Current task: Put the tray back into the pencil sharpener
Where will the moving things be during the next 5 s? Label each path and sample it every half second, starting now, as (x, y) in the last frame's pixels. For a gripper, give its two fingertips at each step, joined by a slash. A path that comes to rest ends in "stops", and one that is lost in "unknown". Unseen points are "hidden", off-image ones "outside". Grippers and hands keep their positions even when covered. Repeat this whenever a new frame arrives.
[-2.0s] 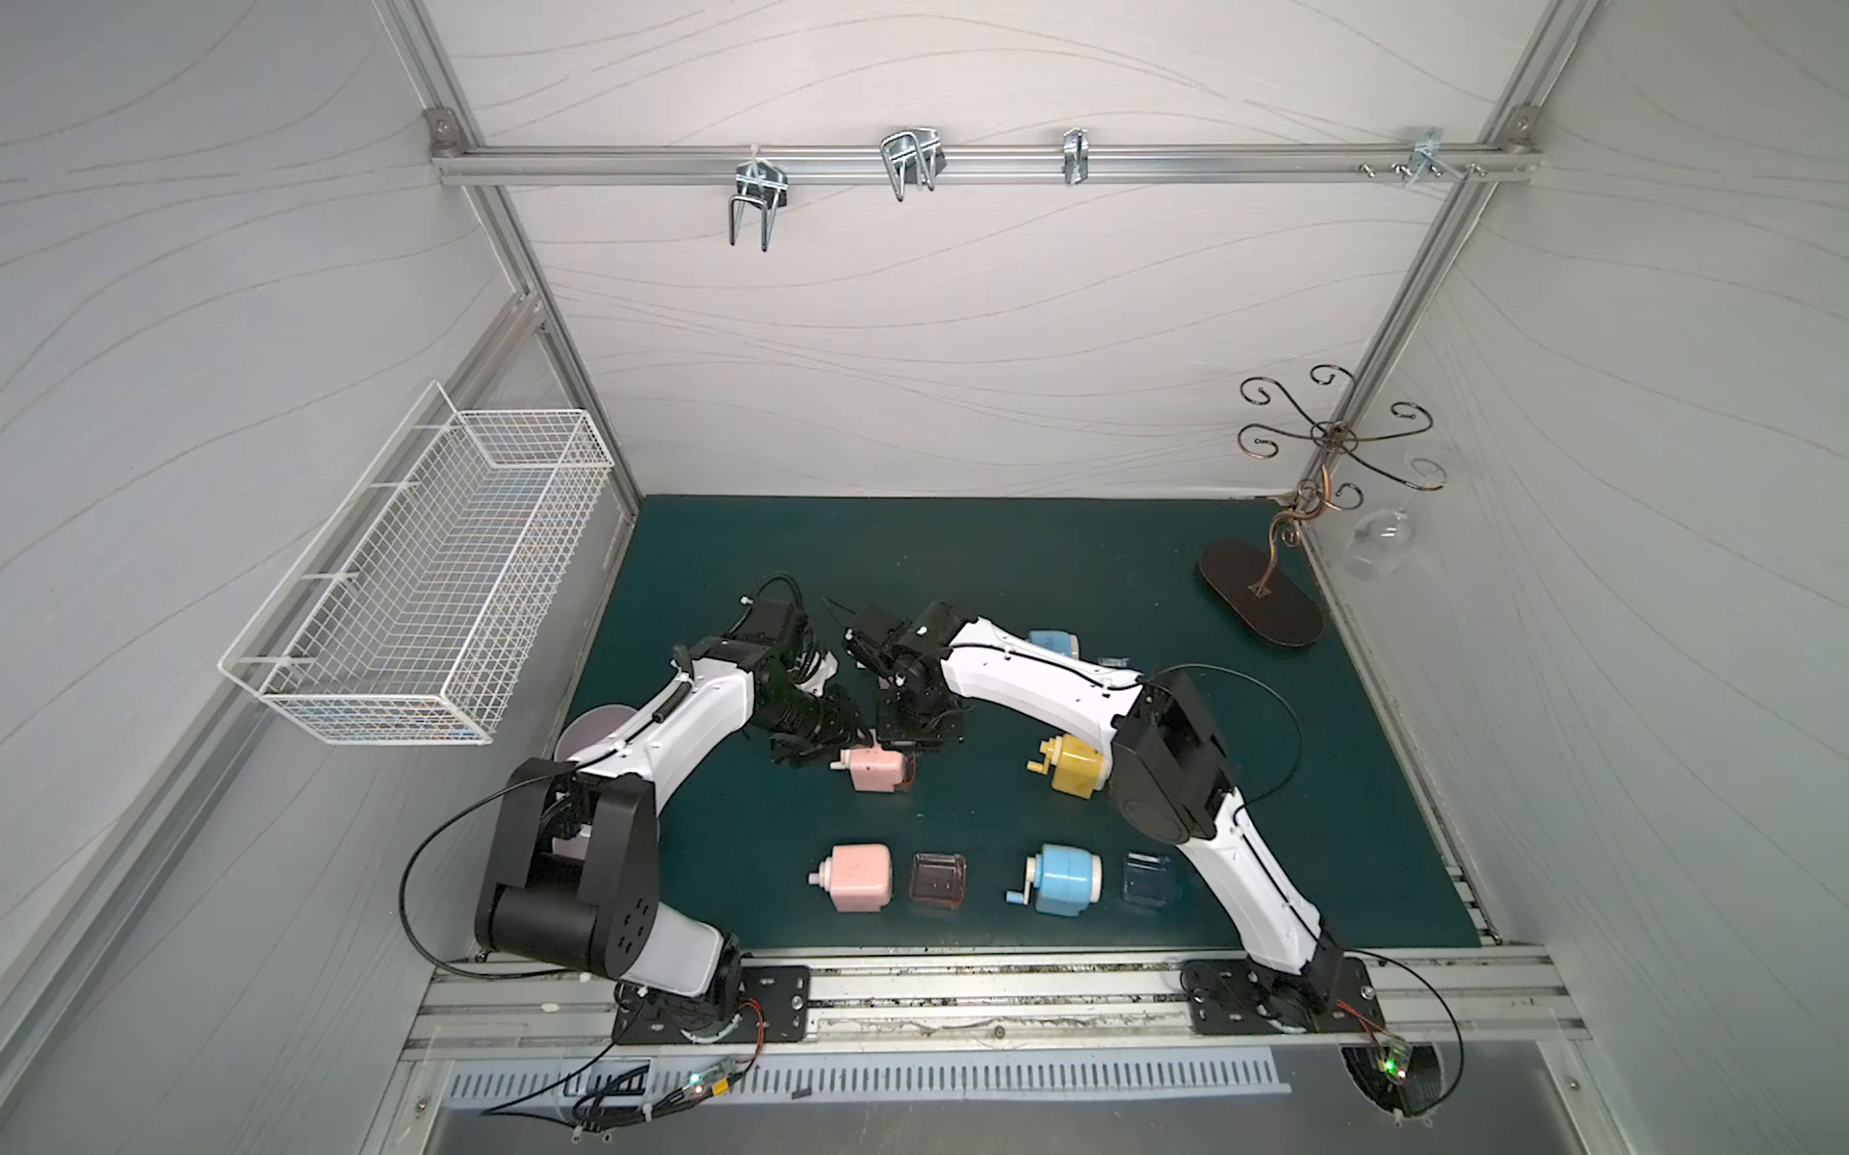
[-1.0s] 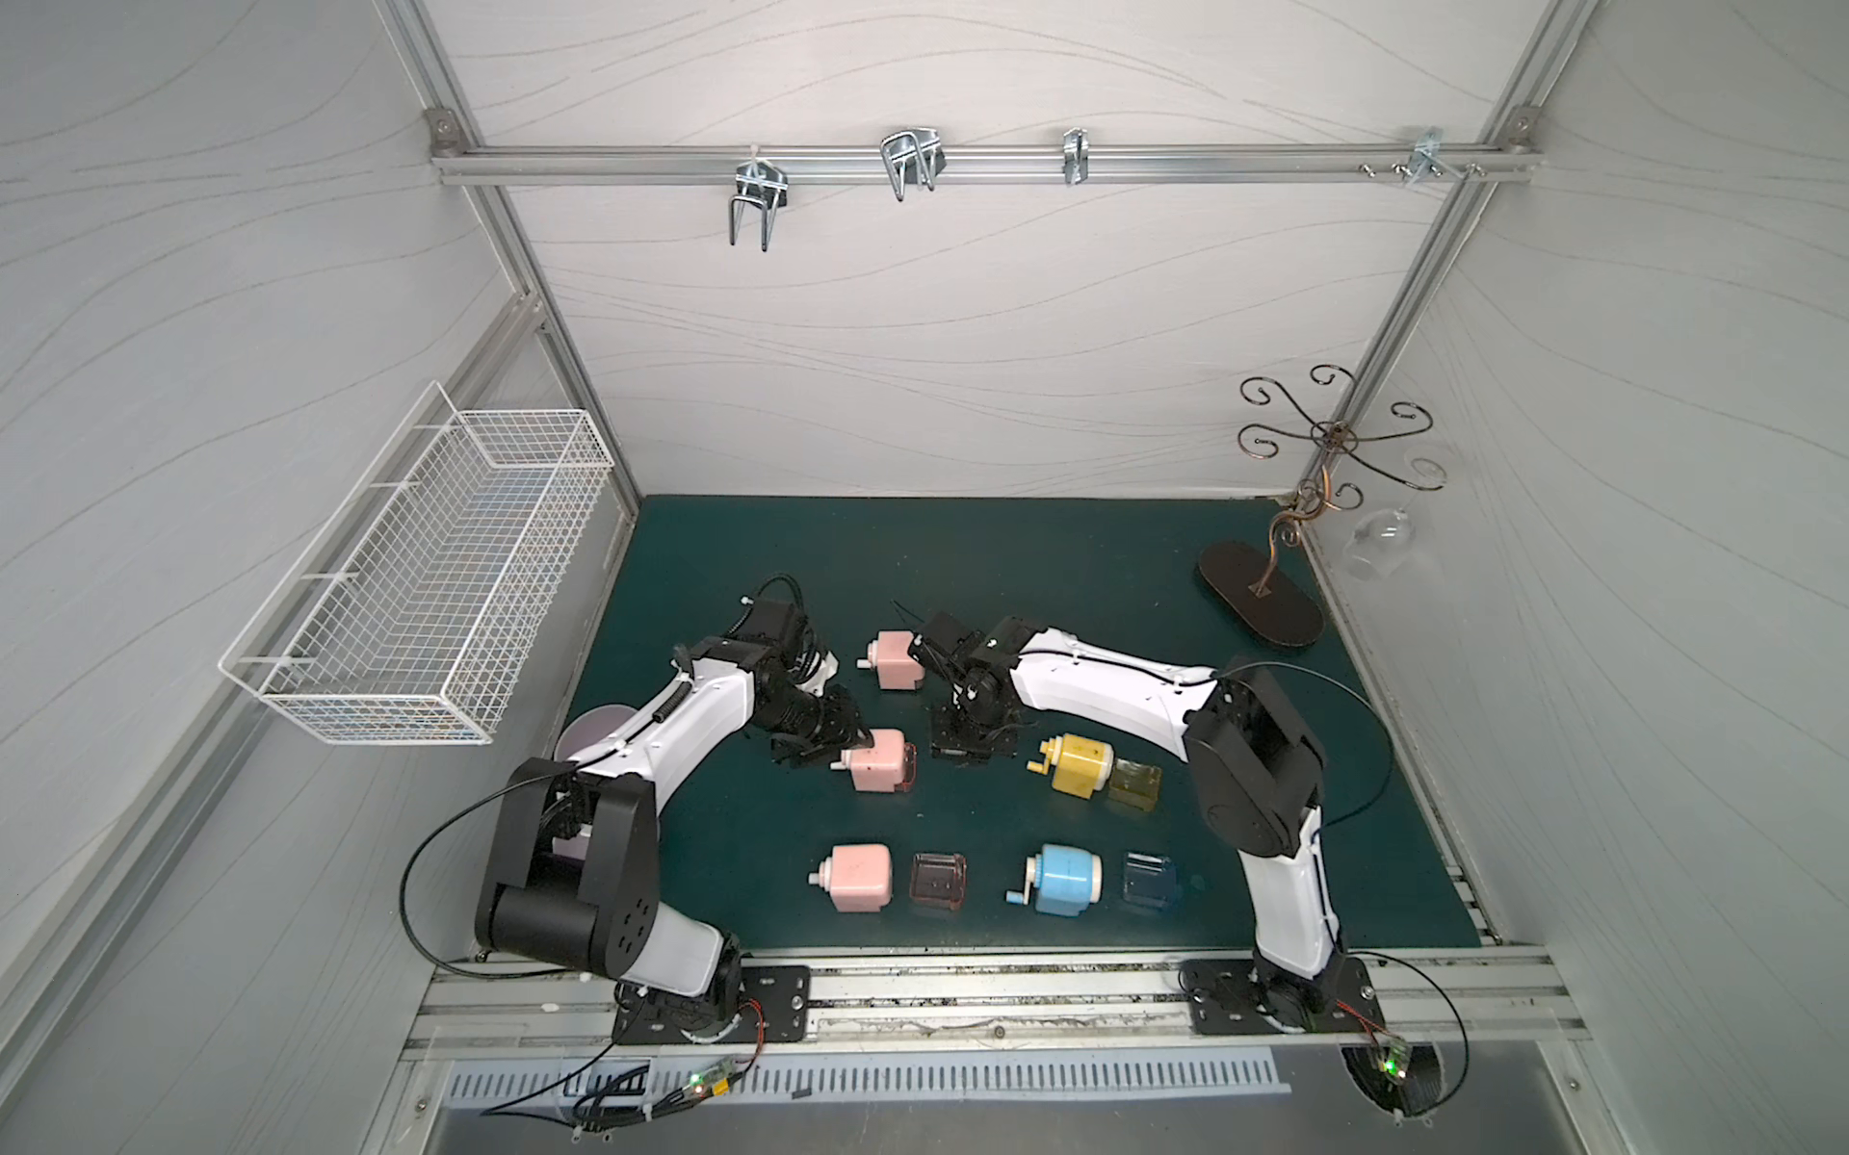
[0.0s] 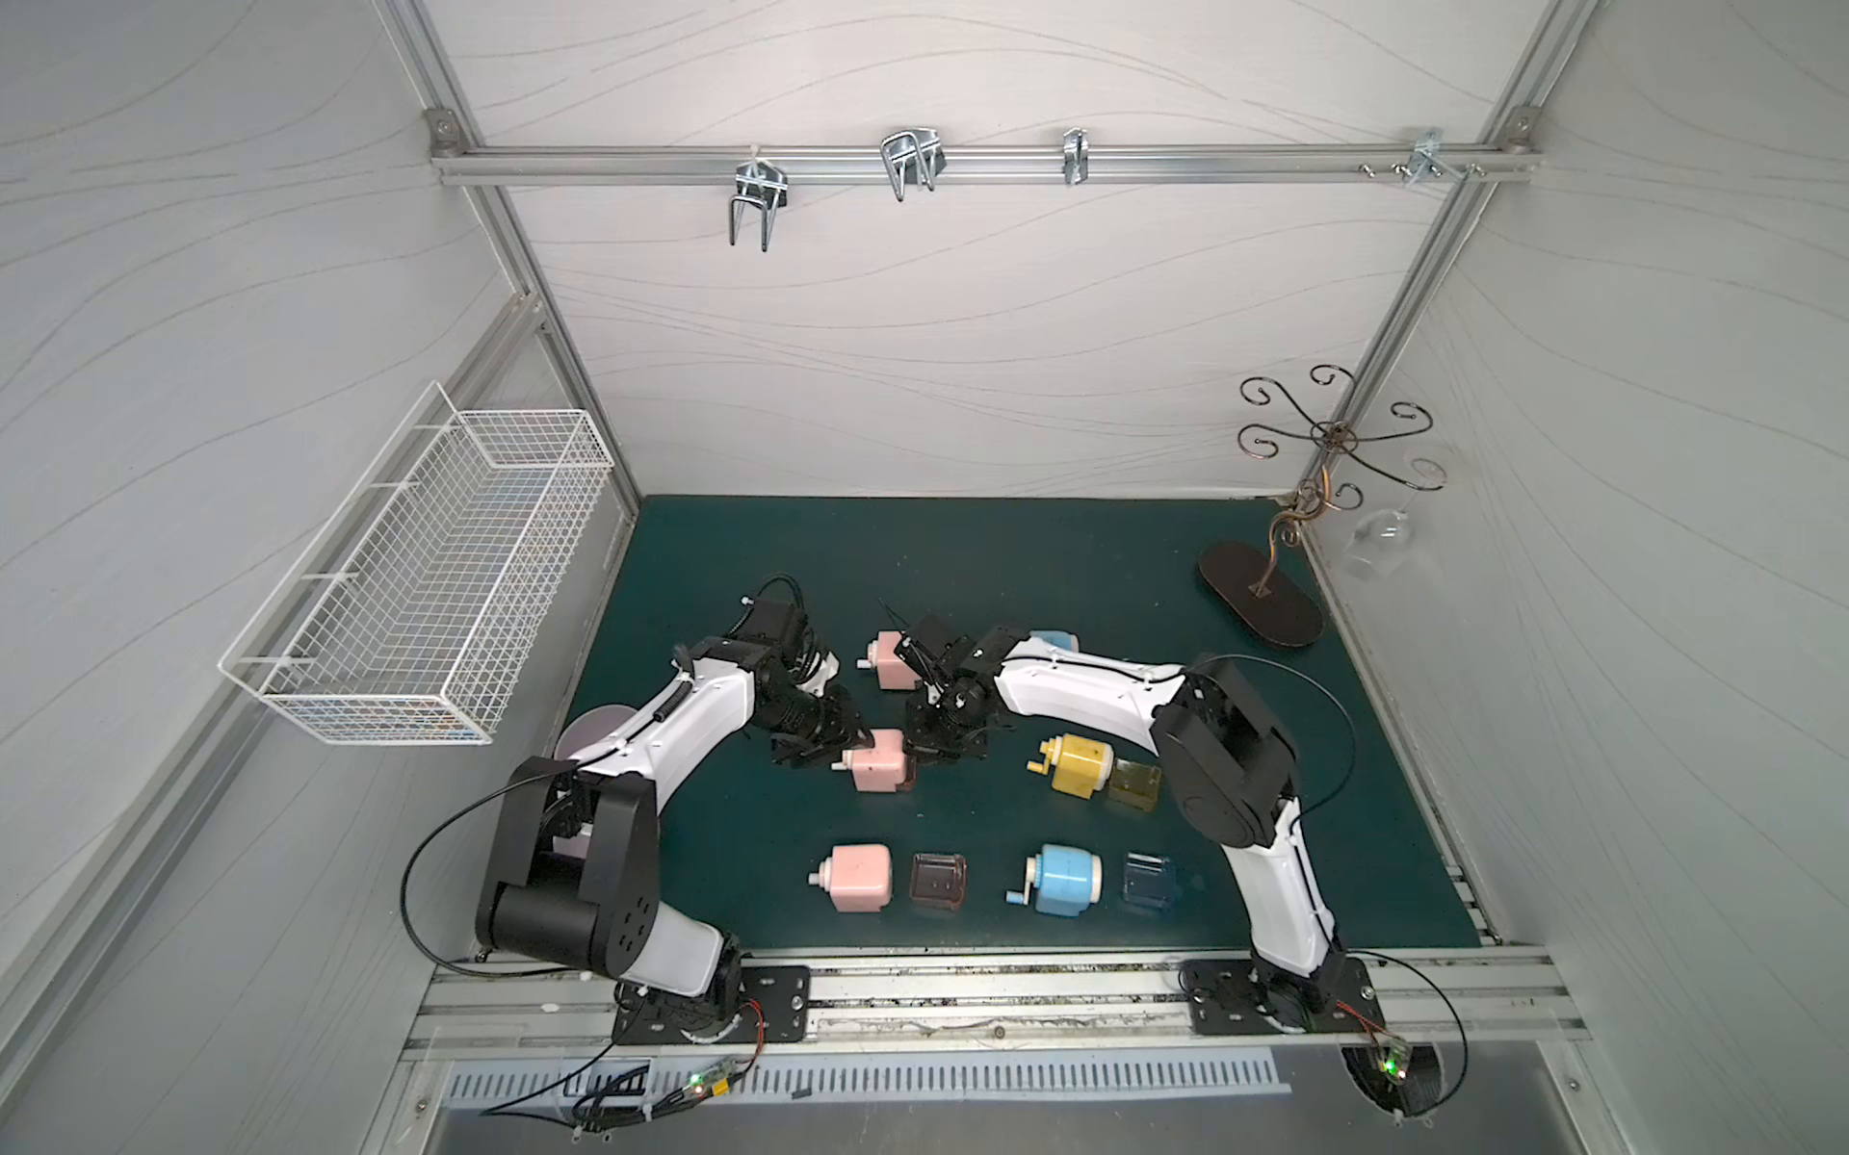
left gripper: (844, 762)/(870, 736) (844, 762)/(870, 736) (849, 743)/(868, 721) (855, 723)/(867, 706) (832, 792)/(844, 767) (821, 848)/(838, 820) (817, 867)/(840, 839) (816, 874)/(844, 845) (815, 881)/(848, 852) stops
right gripper: (910, 754)/(922, 757) (904, 748)/(916, 751) (920, 735)/(931, 740) (935, 723)/(947, 728) (951, 796)/(962, 794) (953, 861)/(964, 850) (948, 881)/(959, 865) (944, 886)/(954, 866) stops

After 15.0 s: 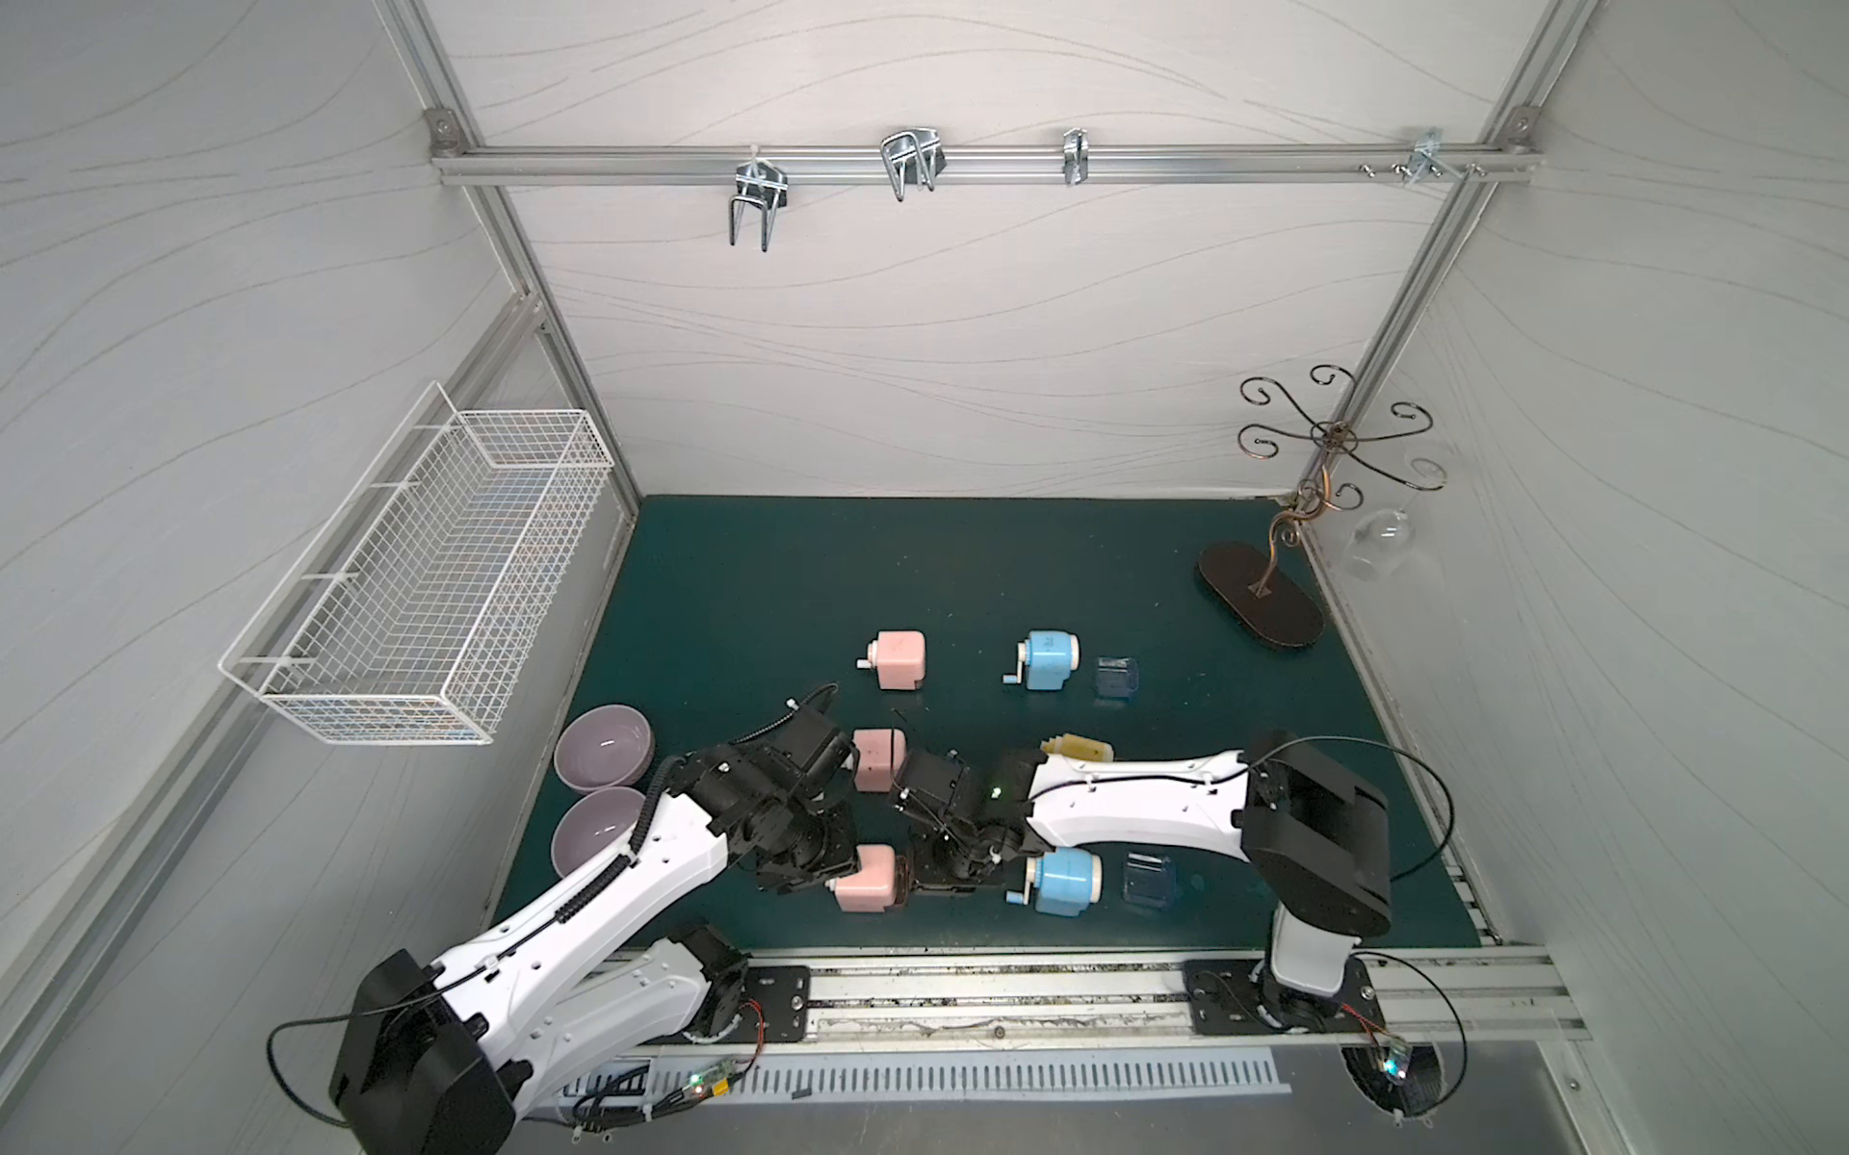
left gripper: (823, 886)/(858, 860) (823, 886)/(858, 860) (823, 886)/(858, 860) (823, 886)/(858, 860) (823, 886)/(858, 860) (823, 886)/(858, 860) (826, 886)/(861, 860) (832, 884)/(867, 858) (832, 865)/(861, 839) (848, 813)/(867, 787) (882, 737)/(902, 717)
right gripper: (910, 886)/(913, 872) (907, 886)/(910, 872) (903, 885)/(906, 870) (898, 884)/(901, 869) (898, 884)/(901, 869) (901, 886)/(904, 872) (899, 881)/(902, 867) (910, 875)/(913, 860) (929, 858)/(932, 844) (983, 791)/(984, 777) (1092, 697)/(1090, 683)

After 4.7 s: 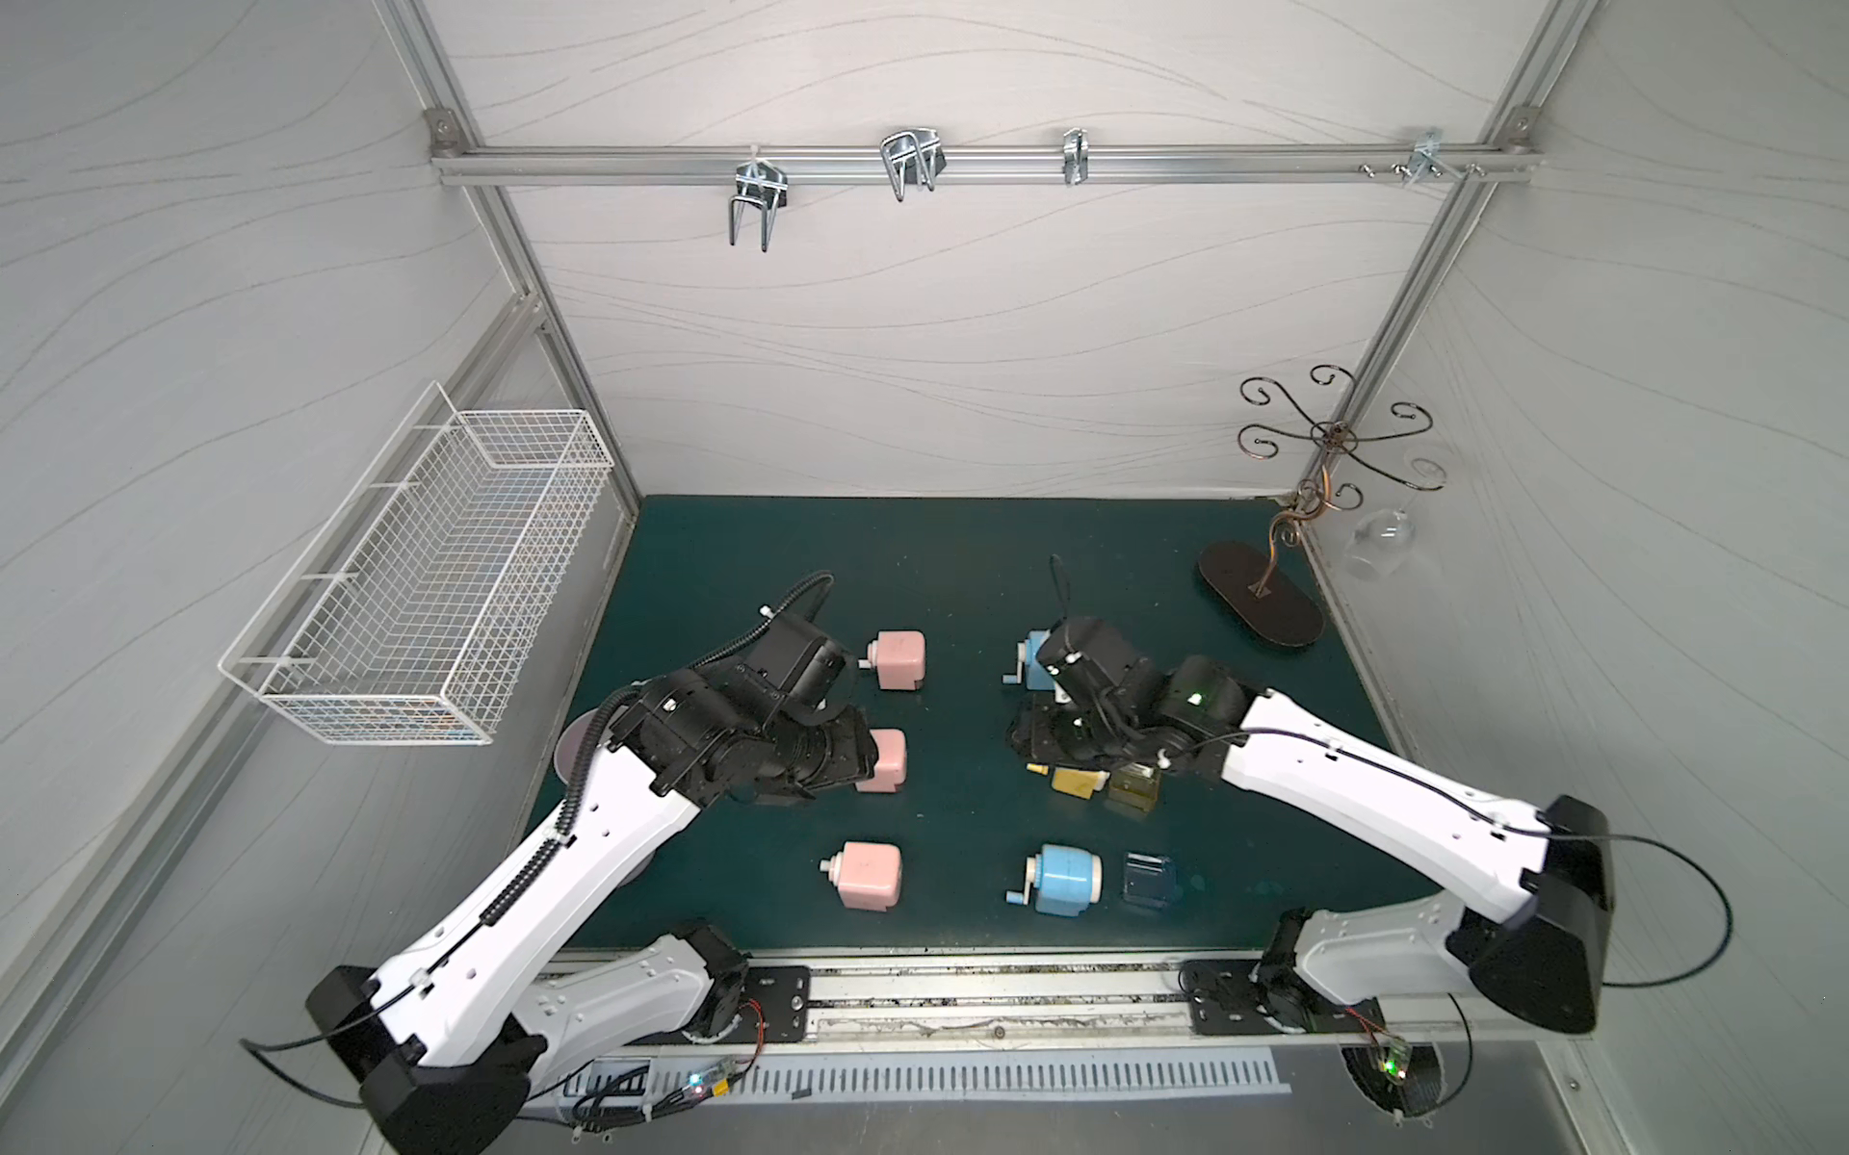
left gripper: (858, 783)/(873, 757) (898, 707)/(922, 690) (975, 650)/(1002, 634) (1008, 635)/(1041, 618) (1011, 648)/(1049, 628) stops
right gripper: (1014, 751)/(1014, 736) (1144, 661)/(1141, 647) (1134, 636)/(1141, 634) (1130, 634)/(1142, 638) (1130, 645)/(1144, 651) (1130, 652)/(1144, 657) (1130, 655)/(1144, 661) (1127, 663)/(1142, 669) (1129, 668)/(1139, 674) (1118, 653)/(1129, 659) (1095, 655)/(1106, 658)

